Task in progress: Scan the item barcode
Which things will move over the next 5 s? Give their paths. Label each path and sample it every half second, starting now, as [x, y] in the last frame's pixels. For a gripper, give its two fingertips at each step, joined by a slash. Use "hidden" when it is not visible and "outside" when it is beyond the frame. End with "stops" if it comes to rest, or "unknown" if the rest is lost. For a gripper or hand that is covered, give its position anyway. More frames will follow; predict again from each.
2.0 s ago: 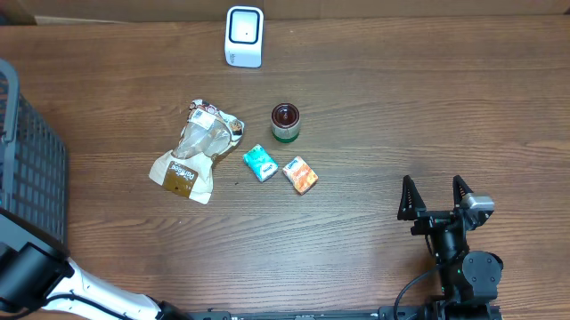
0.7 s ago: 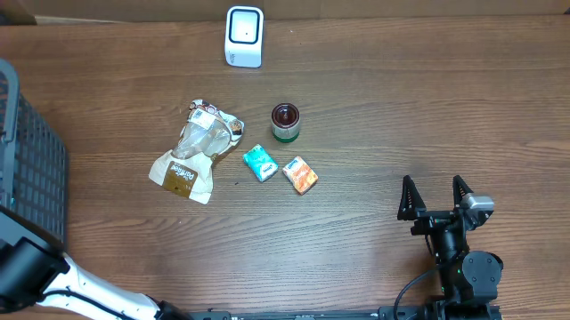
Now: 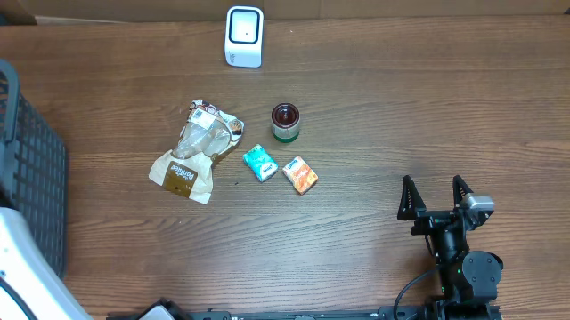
large teal wipes packet: hidden [206, 120] [253, 171] [247, 204] stops
robot's left gripper: outside [196, 124]/[212, 121] [243, 175]/[257, 174] [220, 183]/[261, 177] [145, 132]/[189, 120] [127, 126]/[171, 117] stops
robot's right gripper: [405, 179]/[450, 176] [405, 179]/[450, 177] [405, 179]/[450, 177] [405, 179]/[450, 176] [405, 179]/[450, 177] [405, 179]/[450, 176] [405, 179]/[450, 176] [385, 189]/[425, 176] [375, 166]/[411, 157] [326, 148]/[357, 145] [304, 168]/[318, 167]

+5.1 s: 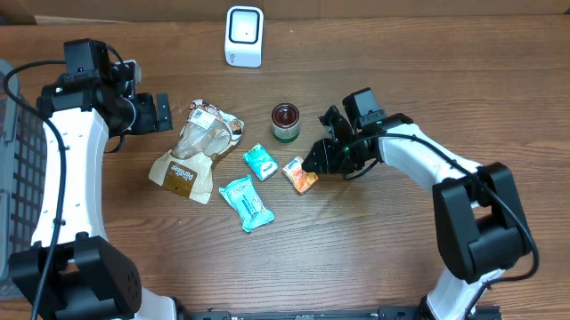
orange tissue pack: [300, 175] [299, 175] [297, 175] [290, 172] [277, 136] [265, 82] [269, 71] [283, 108] [276, 9] hidden hidden
robot's right gripper: [305, 169]/[318, 168] [304, 179]/[314, 180] [302, 179]/[314, 182] [302, 186]/[302, 186] [269, 125]/[269, 125] [271, 102]/[271, 102] [275, 94]/[275, 94] [290, 124]/[291, 124] [284, 12]/[284, 12] [263, 7]/[263, 7] [259, 27]/[259, 26]

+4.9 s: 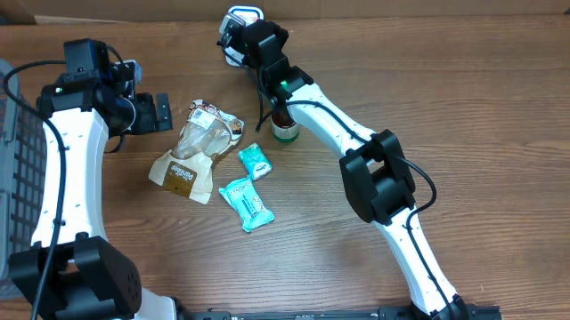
orange tissue pack: hidden hidden [336, 21] [380, 79] [405, 134] [412, 158] stops
dark jar with green lid: [285, 123] [285, 123] [285, 123] [285, 123] [285, 123] [285, 123] [285, 123] [279, 123] [272, 123] stops
robot's right gripper: [259, 26]/[259, 26] [262, 33]/[262, 33] [327, 25]/[328, 25] [390, 98]/[390, 98] [400, 148]/[413, 155] [375, 131]/[407, 147] [282, 143]/[312, 143] [266, 158]/[283, 158] [260, 163]/[280, 161] [265, 131]/[296, 119] [263, 103]/[299, 105]

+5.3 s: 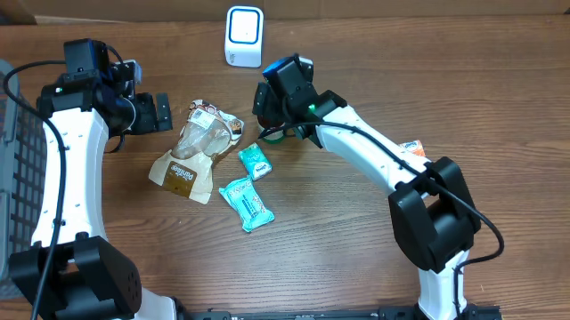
dark jar with green lid: [272, 124] [272, 124] [275, 133] [284, 140] [282, 141] [280, 142] [280, 142] [285, 147] [292, 158] [273, 154] [245, 128]
robot's right gripper: [261, 102]/[295, 109] [260, 111]/[292, 120] [263, 126]/[290, 126] [273, 138]/[303, 125] [268, 129]/[294, 133] [268, 133]/[296, 137] [269, 137]/[296, 138] [273, 147]/[304, 147] [283, 160]/[308, 159] [257, 153]/[279, 167] [217, 102]/[230, 128]

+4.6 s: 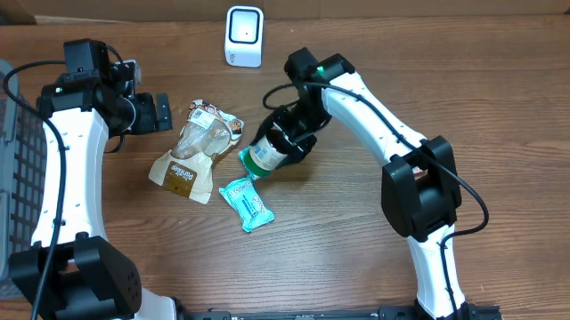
dark jar with green lid: [267, 153] [239, 121] [225, 103] [233, 104] [244, 27] [247, 4] [254, 10] [241, 9] [234, 6] hidden hidden
robot's right gripper: [253, 147]/[272, 165] [214, 97]/[227, 124] [213, 93]/[225, 120] [220, 95]/[235, 112] [242, 32]/[266, 29] outside [246, 14]/[269, 9] [230, 17]/[253, 11] [223, 1]/outside outside [273, 3]/outside

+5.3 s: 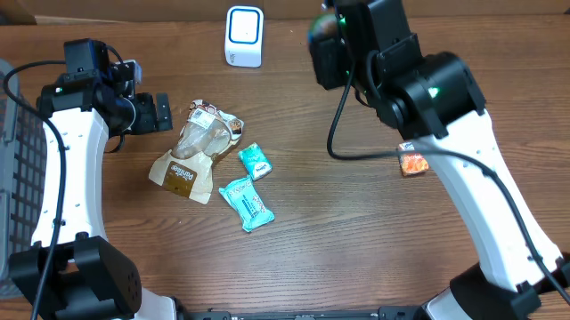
orange tissue pack: [412, 158] [412, 158] [412, 158] [412, 158] [412, 158] [430, 156] hidden hidden hidden hidden [448, 150]
dark jar with green lid: [326, 32] hidden hidden [377, 153] [382, 170] [406, 158] [414, 156] [417, 156] [421, 156] [423, 154] [426, 152]
robot's right gripper: [321, 57]/[353, 47] [356, 107]/[382, 107] [366, 134]/[391, 135] [366, 150]/[391, 152] [370, 169]/[395, 171] [391, 156]/[416, 161] [410, 150]/[440, 162] [410, 143]/[452, 159] [322, 97]/[366, 100] [254, 141]/[273, 137] [261, 164]/[274, 161]

